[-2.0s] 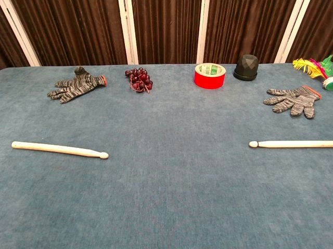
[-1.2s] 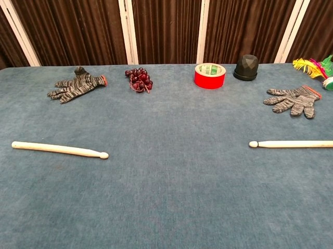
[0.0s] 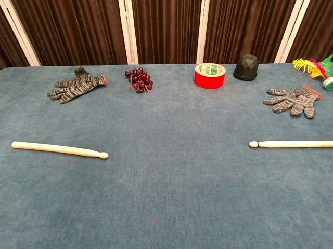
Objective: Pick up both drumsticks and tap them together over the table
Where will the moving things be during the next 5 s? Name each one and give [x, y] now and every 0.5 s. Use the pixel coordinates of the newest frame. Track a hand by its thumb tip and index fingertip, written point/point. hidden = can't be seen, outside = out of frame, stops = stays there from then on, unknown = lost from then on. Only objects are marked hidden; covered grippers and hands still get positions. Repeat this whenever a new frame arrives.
left robot hand: outside [8, 131]/[20, 113] [29, 148]/[40, 134] [42, 149]/[52, 138] [42, 151]/[48, 144] [37, 154]/[41, 146] [37, 154]/[41, 147] [37, 154]/[42, 146] [38, 152]/[45, 143] [39, 152]/[44, 145] [39, 152]/[43, 146]

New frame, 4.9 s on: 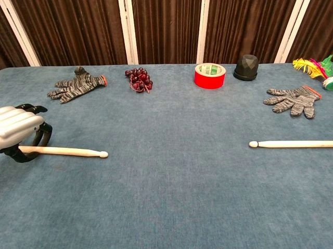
plain wooden drumstick: [59, 151] [60, 148] [60, 144] [56, 135] [42, 95] [25, 46] [12, 31] [6, 23] [5, 23] stops
left robot hand: [40, 153]/[43, 147] [38, 151]/[41, 145] [38, 148]/[41, 140] [36, 140]/[39, 132] [20, 102]/[22, 93] outside outside outside outside outside outside
right robot hand: outside outside outside outside outside outside [324, 134]/[315, 116] [328, 146]/[319, 128] [323, 145]/[316, 129] [317, 148]/[312, 134] [317, 148]/[314, 135]

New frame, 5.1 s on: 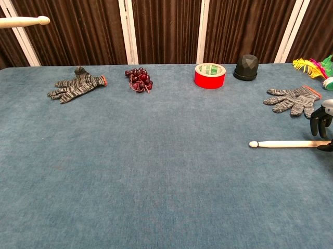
wooden drumstick with black ring: [298, 144] [298, 144] [298, 144] [298, 144] [298, 144] [298, 144] [298, 143] [297, 141] [295, 138] [295, 129] [303, 109]
right robot hand: [318, 147]/[314, 135] [317, 147]/[314, 136] [314, 147]/[313, 137] [313, 148]/[311, 137] [312, 147]/[312, 136] [310, 147]/[312, 137] [309, 147]/[312, 139] [308, 148]/[312, 140] [306, 146]/[308, 137] [305, 136]/[307, 127] [311, 117]/[314, 108]

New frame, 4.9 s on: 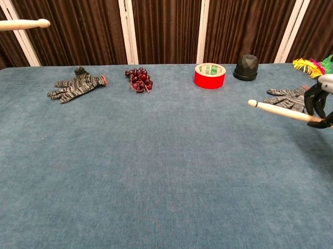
plain wooden drumstick: [3, 25] [16, 39] [47, 42] [79, 48] [97, 51] [108, 52] [122, 58] [141, 51] [154, 50] [161, 47] [161, 41]
wooden drumstick with black ring: [300, 116] [311, 81] [312, 45] [296, 25] [258, 28] [223, 41] [201, 43] [190, 38] [185, 40] [186, 43] [186, 43]
left robot hand: outside outside [38, 60]/[38, 51] [58, 66]/[56, 57] [76, 70]/[75, 61] [86, 72]/[85, 63] [100, 79]/[101, 70] [119, 78]/[118, 68] [131, 78]/[131, 69] [140, 77]/[139, 68] [138, 70]/[137, 61]
right robot hand: [308, 123]/[311, 115] [319, 89]/[322, 80] [320, 54]/[326, 44] [303, 35]/[309, 24] [267, 39]/[272, 28] [234, 53]/[239, 43] [213, 55]/[217, 46] [204, 53]/[209, 43] [199, 54]/[205, 44] [200, 57]/[206, 48] [199, 57]/[204, 48]

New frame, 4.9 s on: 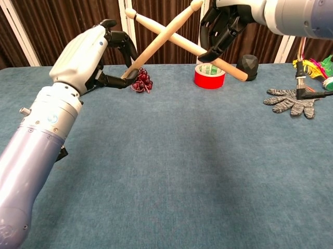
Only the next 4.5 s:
plain wooden drumstick: [160, 40] [163, 43] [163, 46] [154, 44] [101, 41] [14, 56] [17, 96] [43, 122] [69, 132] [75, 128]
wooden drumstick with black ring: [186, 44] [185, 38] [189, 34] [210, 37] [252, 56] [299, 92] [314, 129] [312, 143] [310, 142] [311, 147]
left robot hand: [137, 70]/[136, 61] [140, 72]/[139, 63] [140, 74]/[139, 65] [131, 72]/[130, 62] [122, 66]/[121, 56] outside outside [23, 126]/[27, 118] [50, 136]/[54, 128] [53, 138]/[68, 120]
right robot hand: [199, 58]/[204, 49] [198, 53]/[204, 44] [203, 50]/[209, 40] [223, 51]/[228, 41] [263, 66]/[268, 56] [313, 100]/[315, 90] [329, 135]/[331, 126] [326, 148]/[328, 140] [322, 148]/[324, 139] [332, 147]/[315, 124]

